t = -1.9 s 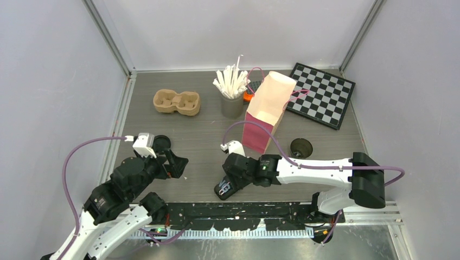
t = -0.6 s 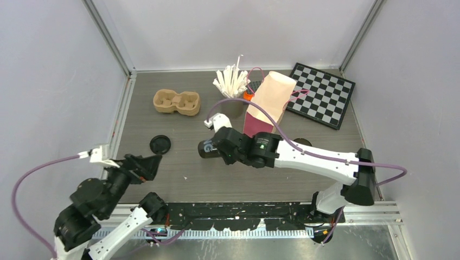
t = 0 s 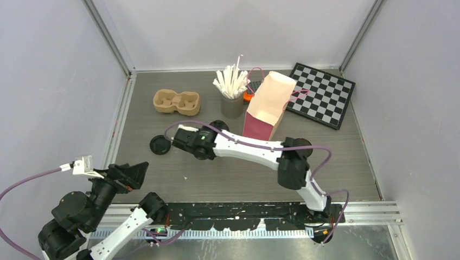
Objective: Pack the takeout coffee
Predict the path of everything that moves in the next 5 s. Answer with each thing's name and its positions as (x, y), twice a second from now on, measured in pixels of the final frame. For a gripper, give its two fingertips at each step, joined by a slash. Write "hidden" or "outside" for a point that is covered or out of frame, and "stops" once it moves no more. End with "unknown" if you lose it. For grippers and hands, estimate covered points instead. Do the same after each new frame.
robot's left gripper: (129, 163)/(147, 161) (127, 165)/(145, 162) (127, 165)/(145, 162) (127, 165)/(146, 162) (128, 164)/(147, 162) (138, 162)/(157, 161) (154, 164)/(175, 165) (172, 162)/(193, 163) (177, 158)/(197, 161) (169, 155)/(191, 160) (167, 155)/(188, 159)
robot's right gripper: (220, 139)/(221, 135) (227, 138)/(226, 135) (229, 131)/(228, 127) (227, 133)/(226, 126) (223, 140)/(222, 128) (214, 159)/(217, 144) (232, 195)/(243, 185) (264, 170)/(279, 172) (308, 151)/(319, 161) (308, 151)/(316, 159) (309, 155)/(311, 158)

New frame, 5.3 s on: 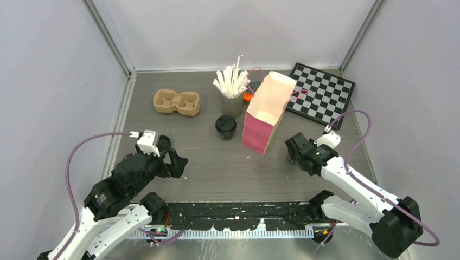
dark coffee cup: (297, 153) (267, 164) (241, 172) (231, 169) (231, 169) hidden hidden hidden hidden hidden hidden
robot's left gripper: (166, 154)/(187, 158) (166, 155)/(188, 158) (160, 155)/(183, 156) (158, 156)/(181, 155) (154, 153)/(178, 149) (149, 152)/(166, 138) (145, 158)/(152, 147) (148, 153)/(151, 147) stops
robot's right gripper: (309, 157)/(309, 157) (286, 164)/(286, 165) (248, 166)/(248, 166) (240, 165)/(244, 165) (232, 167)/(247, 164) (216, 166)/(233, 155) (214, 166)/(229, 154) stops

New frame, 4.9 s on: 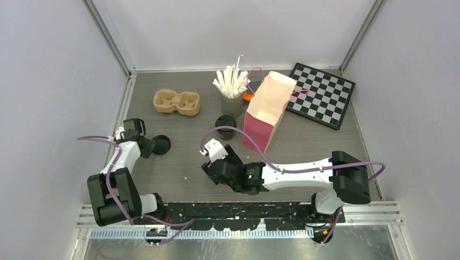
black plastic cup lid: (160, 144) (163, 136) (166, 128) (186, 132) (207, 142) (210, 145) (213, 149) (218, 151) (227, 152) (235, 153) hidden
robot's left gripper: (150, 152)/(152, 149) (151, 150)/(151, 150) (149, 140)/(150, 140) (185, 136)/(185, 136) (203, 149)/(203, 149) (209, 156)/(209, 156) (213, 158)/(213, 158) (212, 158)/(212, 157) (199, 157)/(207, 148) (188, 162)/(202, 155) (189, 172)/(203, 163)
robot's right gripper: (214, 169)/(227, 157) (214, 168)/(228, 157) (220, 169)/(233, 157) (220, 163)/(234, 146) (220, 169)/(231, 145) (213, 163)/(222, 140) (211, 162)/(221, 140) (213, 161)/(221, 140) (221, 158)/(233, 139) (235, 166)/(252, 153) (231, 175)/(247, 162)

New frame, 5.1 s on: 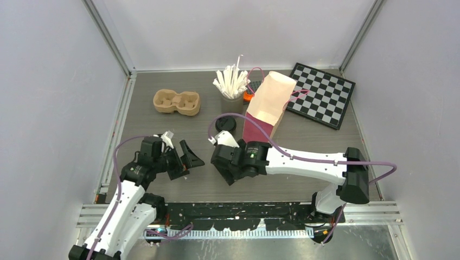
robot's left gripper: (189, 172)/(203, 163) (196, 171)/(207, 162) (200, 171)/(209, 161) (201, 172)/(210, 163) (202, 171)/(210, 162) (203, 172)/(211, 163) (204, 172)/(211, 163) (204, 172)/(211, 163) (206, 172)/(213, 165) (213, 166)/(218, 162) (218, 165)/(222, 162)
robot's right gripper: (231, 175)/(248, 162) (229, 175)/(245, 163) (228, 173)/(244, 161) (226, 175)/(242, 163) (226, 173)/(242, 161) (226, 175)/(241, 162) (225, 175)/(242, 162) (225, 173)/(243, 160) (227, 166)/(238, 159) (231, 162)/(236, 159) (231, 162)/(236, 159)

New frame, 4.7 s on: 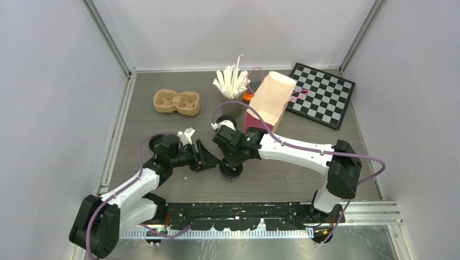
robot's right gripper: (232, 163)/(236, 160) (231, 162)/(236, 160) (230, 163)/(234, 161) (230, 163)/(235, 161) (229, 163)/(234, 161) (227, 164)/(232, 161) (229, 168)/(241, 163) (233, 174)/(246, 171) (230, 170)/(243, 170) stops

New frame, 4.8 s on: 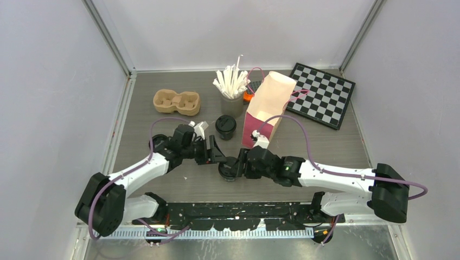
dark coffee cup: (229, 169) (229, 169) (229, 169) (229, 169) (230, 169) (229, 168) (229, 168) hidden (205, 129) stops
black plastic cup lid: (229, 167) (229, 168) (229, 168) (229, 168) (230, 168) (229, 166) (229, 166) hidden (204, 126) stops
robot's left gripper: (217, 161)/(226, 160) (220, 160)/(226, 159) (216, 161)/(226, 159) (208, 152)/(224, 156) (219, 159)/(237, 171) (220, 159)/(236, 170) (219, 160)/(236, 172) (211, 154)/(227, 163) (194, 125)/(211, 128) stops
robot's right gripper: (232, 170)/(242, 171) (232, 171)/(239, 172) (234, 171)/(245, 172) (243, 174)/(260, 172) (259, 175)/(276, 171) (260, 175)/(278, 171) (260, 174)/(277, 170) (260, 173)/(277, 170) (259, 173)/(276, 169) (259, 172)/(277, 168) (263, 168)/(282, 164)

